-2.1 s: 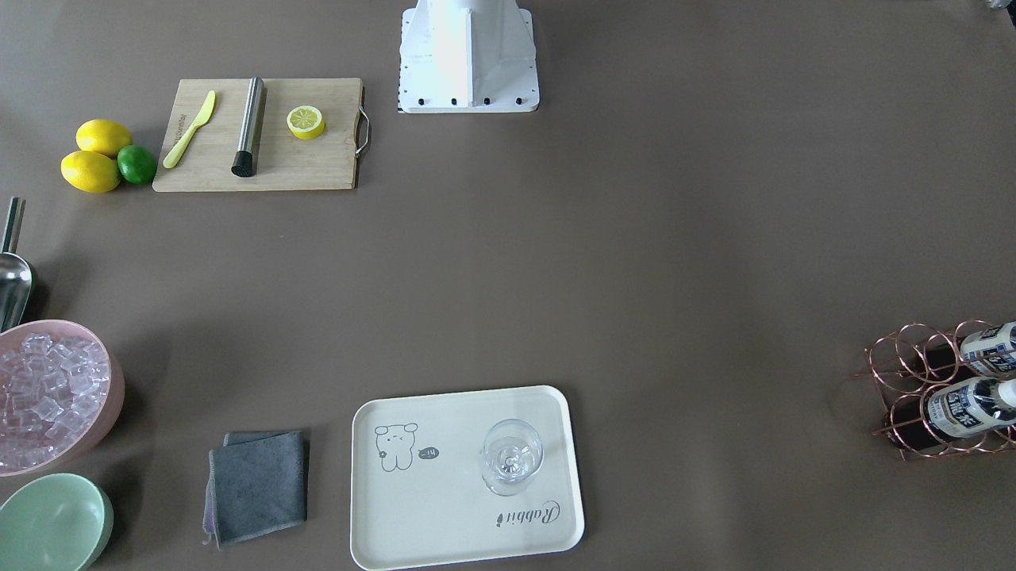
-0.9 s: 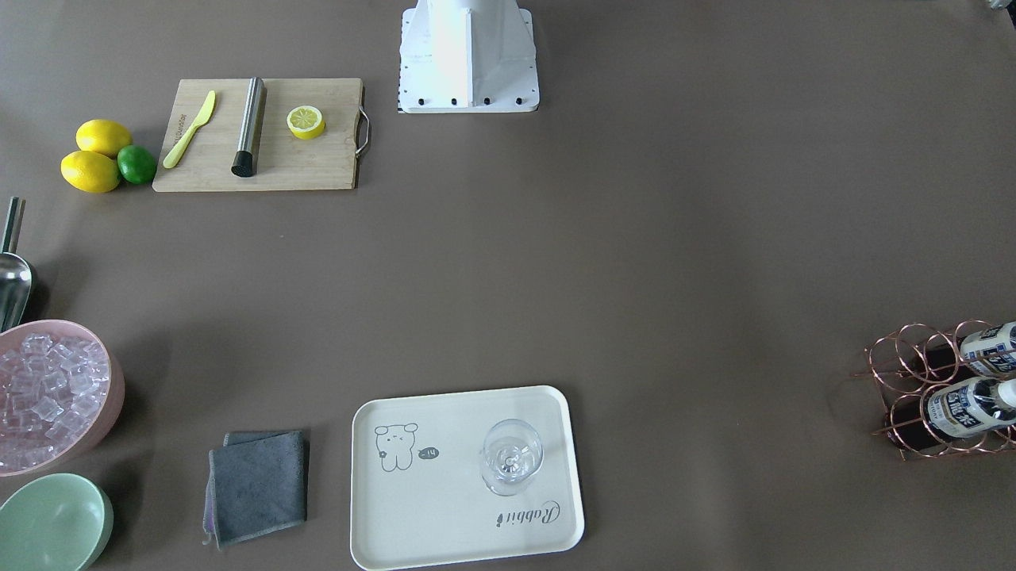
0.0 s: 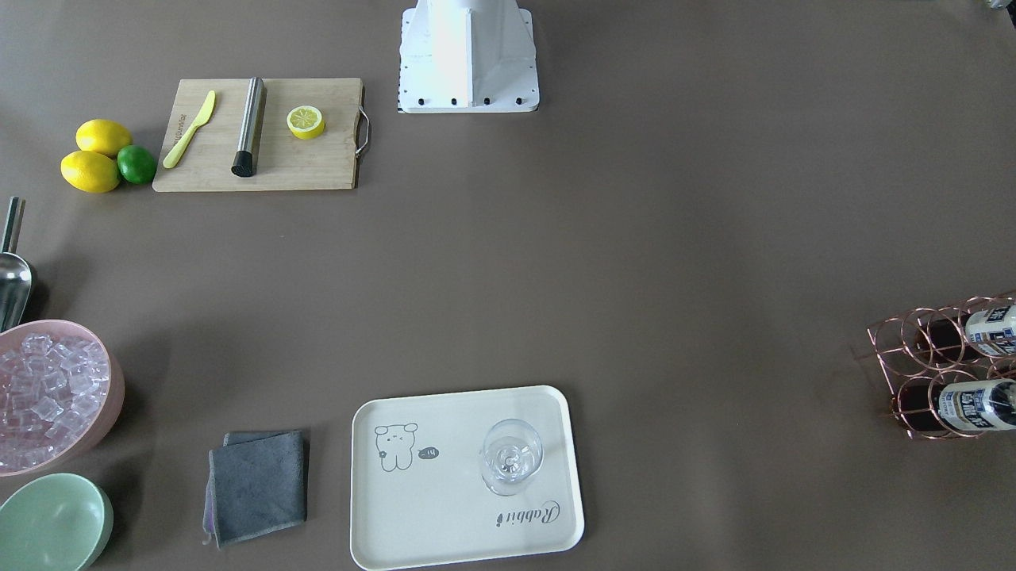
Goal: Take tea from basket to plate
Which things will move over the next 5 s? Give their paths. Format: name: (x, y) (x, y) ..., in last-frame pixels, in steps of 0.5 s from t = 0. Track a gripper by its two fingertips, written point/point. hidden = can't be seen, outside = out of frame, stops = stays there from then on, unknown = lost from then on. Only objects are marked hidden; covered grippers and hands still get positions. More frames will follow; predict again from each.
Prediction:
copper wire basket: (965, 366) (964, 358) (894, 314) (820, 268) (739, 230) (640, 216) (544, 201) (481, 192) (482, 203) (483, 212) (488, 209)
tea bottle with white cap: (967, 406) (973, 397) (880, 349) (779, 297) (679, 256) (580, 246) (486, 231) (425, 218) (425, 224) (425, 230) (430, 232)
tea bottle with white cap: (987, 333) (989, 321) (915, 276) (835, 229) (748, 191) (642, 183) (543, 172) (483, 165) (484, 174) stops
tea bottle with white cap: hidden hidden hidden hidden (811, 271) (708, 250) (609, 231) (544, 224) (544, 234) stops
robot's left gripper: outside outside outside (963, 167)/(950, 151) (777, 148)/(769, 132) (655, 144)/(650, 128) (547, 122)/(543, 107) (512, 135)/(509, 121) (506, 142)/(503, 129) stops
robot's right gripper: outside outside outside outside outside outside (73, 276)/(6, 305) (226, 248)/(166, 295) (299, 226)/(247, 285) (338, 216)/(292, 274) (392, 199)/(347, 258)

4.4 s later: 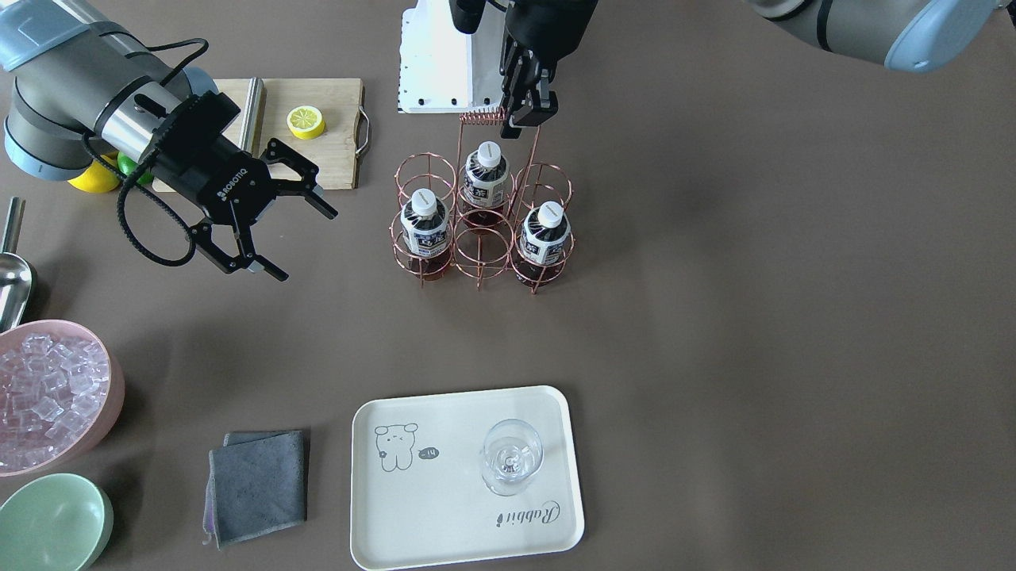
tea bottle with white cap: (424, 230) (429, 232) (435, 234) (437, 235) (431, 236) (427, 235) (429, 227) (430, 219) (417, 228) (399, 243) (392, 298)
robot's right gripper: (335, 218)/(289, 276) (380, 204)/(334, 262) (429, 182)/(387, 239) (447, 177)/(407, 231) (449, 180)/(410, 232) (446, 199)/(415, 239) (442, 216)/(427, 235) (452, 187)/(436, 206) (446, 189)/(426, 212) (421, 205)/(397, 229) (405, 303)/(376, 327)

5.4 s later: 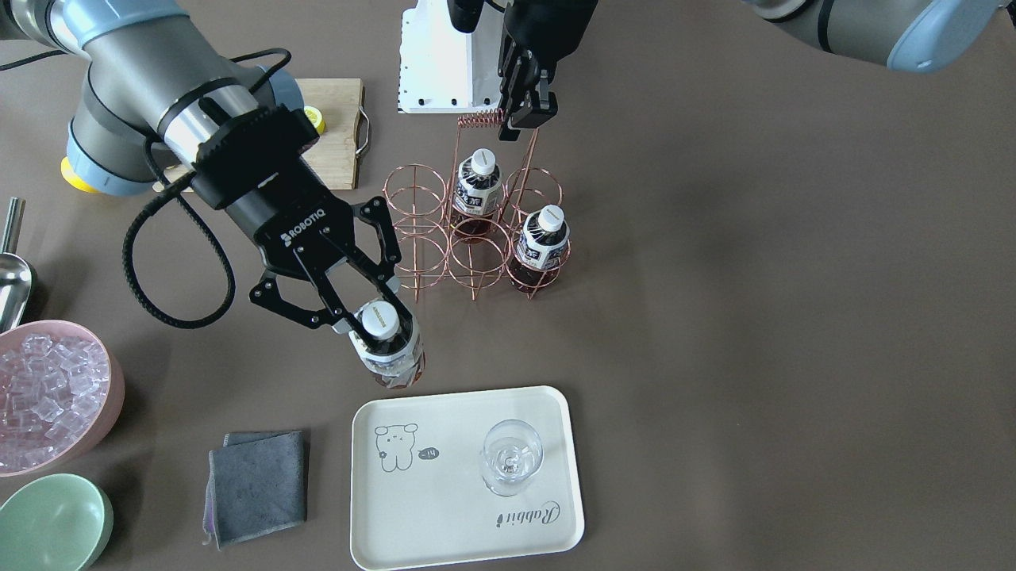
copper wire basket: (478, 220) (543, 245) (603, 267) (636, 274) (780, 304) (923, 334) (938, 345) (939, 363) (940, 381) (938, 387) (937, 390)
tea bottle with white cap: (387, 343) (404, 389) (418, 431) (411, 436) (405, 440) stops
tea bottle with white cap: (475, 192) (541, 214) (602, 234) (638, 239) (785, 269) (933, 299) (950, 308) (956, 328) (962, 347) (951, 345) (943, 344)
tea bottle with white cap: (538, 247) (613, 273) (683, 296) (720, 301) (857, 332) (994, 362) (1007, 372) (1008, 392) (1010, 412) stops
robot's left gripper: (515, 148)/(511, 134) (564, 158)/(559, 143) (690, 184)/(681, 168) (871, 197)/(857, 180) outside outside outside outside outside outside outside
robot's right gripper: (406, 386)/(377, 409) (440, 403)/(412, 424) (426, 420)/(399, 439) (403, 443)/(375, 461) (406, 439)/(380, 457) (415, 429)/(365, 462) (424, 412)/(352, 462) (365, 409)/(281, 466) (165, 396)/(73, 423) (65, 324)/outside outside

